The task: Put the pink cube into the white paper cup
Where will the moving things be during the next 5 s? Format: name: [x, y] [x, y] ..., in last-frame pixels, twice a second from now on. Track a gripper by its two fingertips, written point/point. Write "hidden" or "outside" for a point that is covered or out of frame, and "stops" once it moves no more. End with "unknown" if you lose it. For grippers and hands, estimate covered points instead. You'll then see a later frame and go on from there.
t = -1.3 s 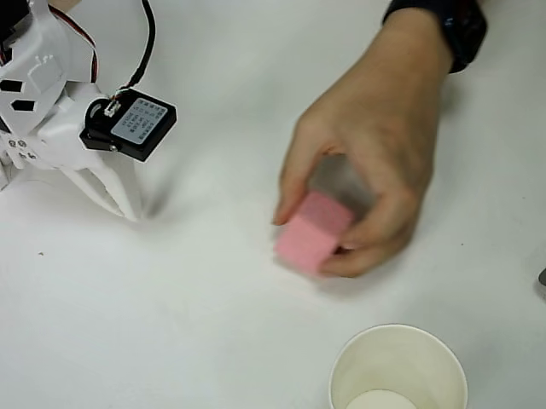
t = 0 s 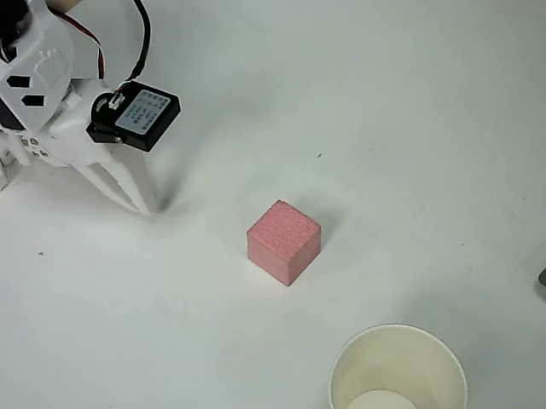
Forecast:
pink cube: [284, 243] [284, 243] [284, 243] [284, 243] [284, 243] [284, 243] [284, 243] [284, 243] [286, 242] [294, 241] [309, 239]
white robot gripper: [140, 211]/[151, 214] [148, 195]/[159, 197] [165, 183]/[176, 186] [199, 191]/[211, 194] [222, 201]/[267, 204] [220, 201]/[299, 208] [217, 208]/[305, 218] [230, 223]/[318, 237] [246, 232]/[319, 244] [262, 235]/[324, 244] [273, 231]/[339, 241]

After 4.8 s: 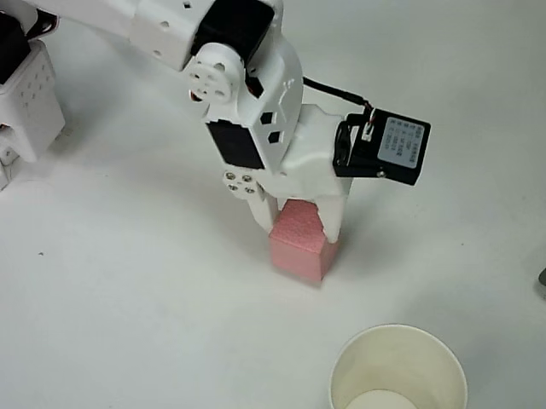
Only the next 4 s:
pink cube: [305, 239] [316, 239] [352, 255] [377, 278] [357, 328] [364, 354] [392, 365] [403, 361] [388, 407]
white robot gripper: [272, 233]/[333, 241] [274, 227]/[347, 241] [306, 242]/[386, 254] [328, 265]/[413, 275] [311, 320]/[392, 329] [319, 345]/[399, 353] [341, 353]/[428, 359] [350, 352]/[444, 354] [328, 322]/[429, 316]

